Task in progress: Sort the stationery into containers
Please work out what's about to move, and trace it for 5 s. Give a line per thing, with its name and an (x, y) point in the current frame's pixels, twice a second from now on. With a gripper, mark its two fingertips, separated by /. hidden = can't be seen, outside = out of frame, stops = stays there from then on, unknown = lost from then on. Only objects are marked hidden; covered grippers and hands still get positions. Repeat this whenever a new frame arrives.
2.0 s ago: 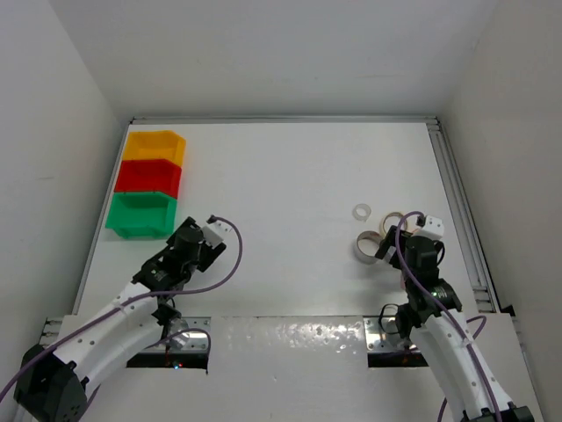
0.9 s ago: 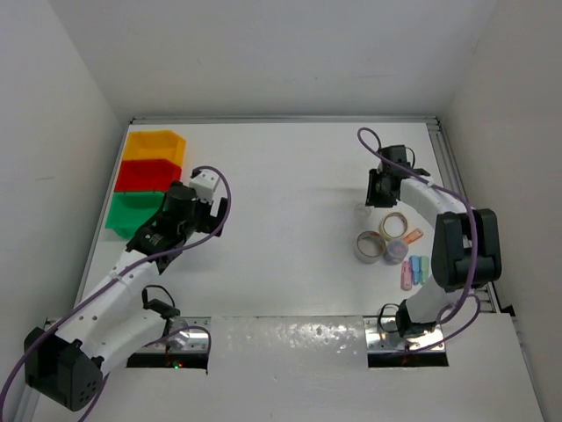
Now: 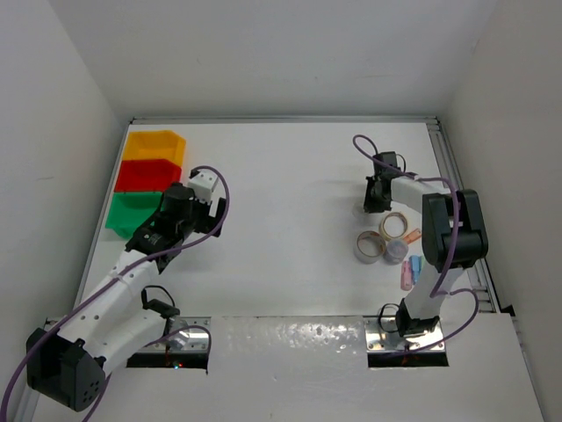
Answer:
small clear tape roll: (361, 212) (296, 191) (263, 186) (262, 189) (256, 198) (253, 197) (249, 198) (168, 161) (141, 168) (141, 173) (146, 180)
robot's left gripper: (190, 204)/(218, 214) (225, 193)/(248, 206) (245, 195)/(260, 201) (238, 181)/(257, 187) (248, 186)/(261, 192) (249, 190)/(254, 193) (246, 191)/(248, 192) (165, 152)/(168, 151) (136, 167)/(139, 166) (136, 171)/(139, 170) (137, 179)/(147, 177)
robot's right gripper: (369, 210)/(369, 210) (302, 187)/(302, 187) (272, 181)/(272, 181) (269, 187)/(269, 187) (261, 188)/(261, 188) (261, 190)/(261, 190) (254, 193)/(267, 189) (270, 194)/(288, 189) (277, 197)/(295, 193) (278, 201)/(296, 197) (281, 205)/(299, 201)

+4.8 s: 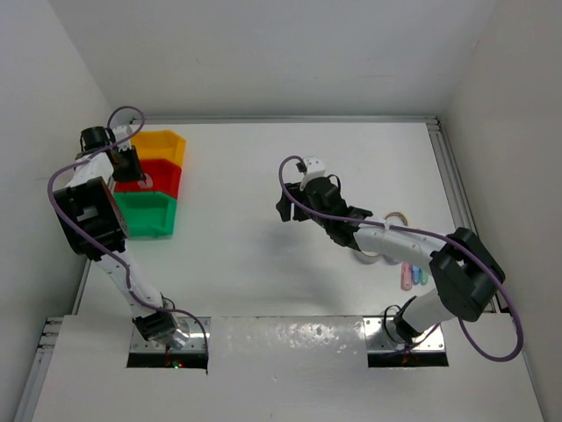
wide clear tape roll: (369, 247) (369, 247) (369, 247) (369, 247) (366, 247) (350, 243) (289, 203) (265, 191) (258, 191) (159, 157) (149, 166)
robot's left gripper: (140, 178)/(143, 177) (133, 167)/(145, 165) (136, 125)/(138, 125) (151, 142)/(153, 142) (155, 145)/(158, 145) (172, 143)/(186, 143) (232, 157)/(248, 164) (247, 182)/(262, 188) (251, 183)/(258, 186) (146, 154)/(155, 153) (133, 167)/(141, 165)
robot's right gripper: (279, 204)/(297, 199) (296, 205)/(312, 203) (368, 239)/(386, 249) (377, 244)/(390, 255) (378, 250)/(384, 256) (369, 241)/(369, 241) (300, 187)/(301, 187) (277, 183)/(277, 183) (274, 184)/(276, 184) (273, 184)/(294, 182) (280, 191)/(301, 189)

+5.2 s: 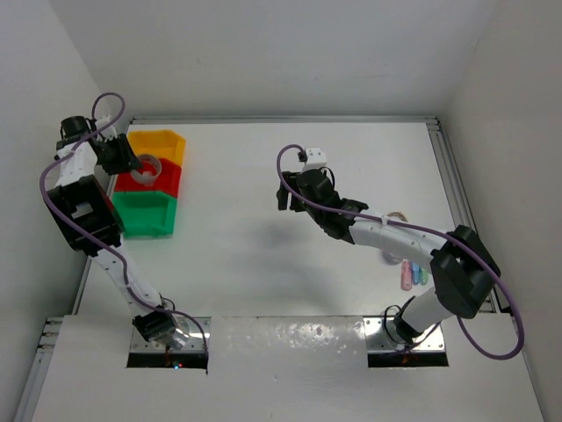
beige masking tape roll: (393, 226) (393, 226) (393, 226) (393, 226) (393, 226) (393, 226) (393, 226) (394, 225) (394, 223) (366, 178) (292, 183)
robot's left gripper: (133, 169)/(140, 166) (130, 172)/(137, 169) (129, 178)/(142, 172) (129, 170)/(145, 165) (87, 148)/(94, 146) (84, 185)/(91, 183) (99, 200)/(105, 197) (81, 189)/(89, 186) (67, 153)/(79, 149) (165, 124)/(185, 129) (251, 163)/(264, 174)
robot's right gripper: (280, 191)/(302, 190) (282, 194)/(303, 192) (283, 196)/(304, 193) (283, 197)/(304, 195) (284, 200)/(304, 197) (334, 193)/(353, 197) (384, 207)/(401, 218) (403, 219)/(414, 225) (408, 228)/(408, 228) (380, 178)/(380, 178) (306, 180)/(306, 180)

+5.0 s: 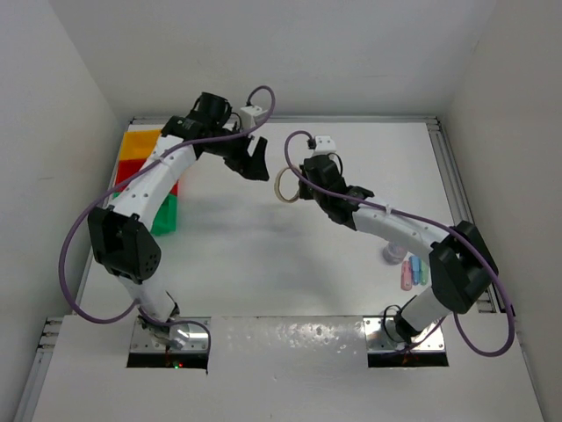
beige masking tape roll: (289, 184) (278, 182) (270, 179) (163, 151) (127, 160) (135, 161) (137, 167) (138, 173) (137, 177) stops
robot's left gripper: (254, 166)/(267, 176) (268, 179)/(274, 183) (264, 176)/(267, 177) (152, 156)/(154, 155) (119, 165)/(122, 164) (129, 166)/(132, 164) (131, 172)/(134, 170) (124, 173)/(138, 166) (119, 164)/(134, 157) (120, 146)/(137, 141) (128, 149)/(144, 145)
robot's right gripper: (304, 180)/(304, 180) (293, 177)/(293, 177) (286, 183)/(307, 182) (300, 195)/(323, 194) (300, 199)/(323, 198) (302, 202)/(325, 200) (304, 203)/(327, 201) (306, 202)/(329, 200) (334, 201)/(357, 203) (400, 226)/(424, 245) (391, 239)/(411, 259)

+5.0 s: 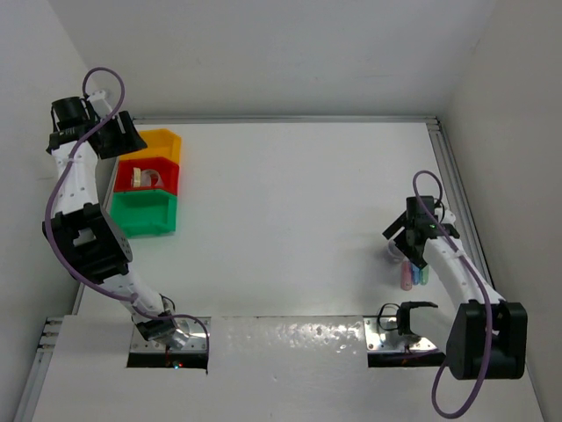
clear paper clip tub: (395, 251) (397, 251) (369, 238) (338, 225) (307, 212) (285, 203) hidden hidden hidden hidden hidden
robot's left gripper: (127, 149)/(144, 145) (127, 149)/(144, 145) (130, 150)/(147, 146) (190, 154)/(207, 156) (262, 188)/(273, 195) (221, 168)/(236, 171) (227, 179)/(238, 184) (238, 191)/(248, 196) (242, 196)/(252, 199) (247, 195)/(253, 197) (247, 196)/(252, 197)
robot's right gripper: (391, 238)/(412, 258) (393, 243)/(406, 256) (383, 240)/(399, 249) (345, 239)/(362, 234) (297, 217)/(312, 208) (251, 188)/(266, 179) (239, 197)/(253, 187) (242, 201)/(256, 191) (246, 203)/(261, 194) (245, 200)/(260, 192) (244, 198)/(260, 190)

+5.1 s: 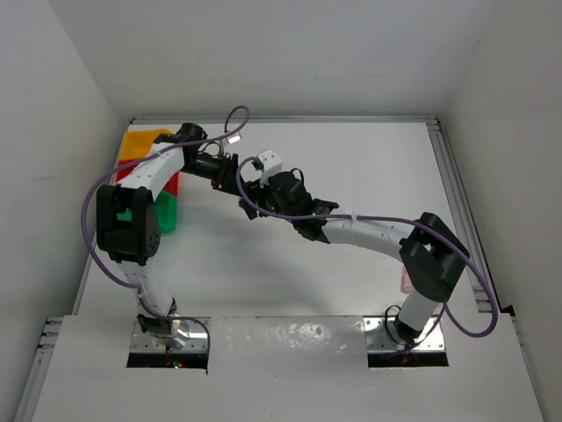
clear paper clip tub: hidden hidden (217, 187) (157, 185) (135, 198) (143, 203) (147, 207) (147, 207) (151, 205) (150, 205) (146, 204)
robot's left gripper: (248, 195)/(252, 197) (244, 196)/(249, 196) (218, 188)/(223, 186) (150, 183)/(156, 179) (129, 198)/(137, 194) (138, 202)/(147, 198) (141, 207)/(150, 203) stops
robot's right gripper: (244, 198)/(260, 190) (242, 198)/(267, 186) (246, 201)/(272, 186) (246, 198)/(272, 182) (250, 203)/(275, 187) (250, 204)/(275, 187) (250, 204)/(275, 187) (251, 204)/(276, 188) (253, 206)/(278, 189) stops

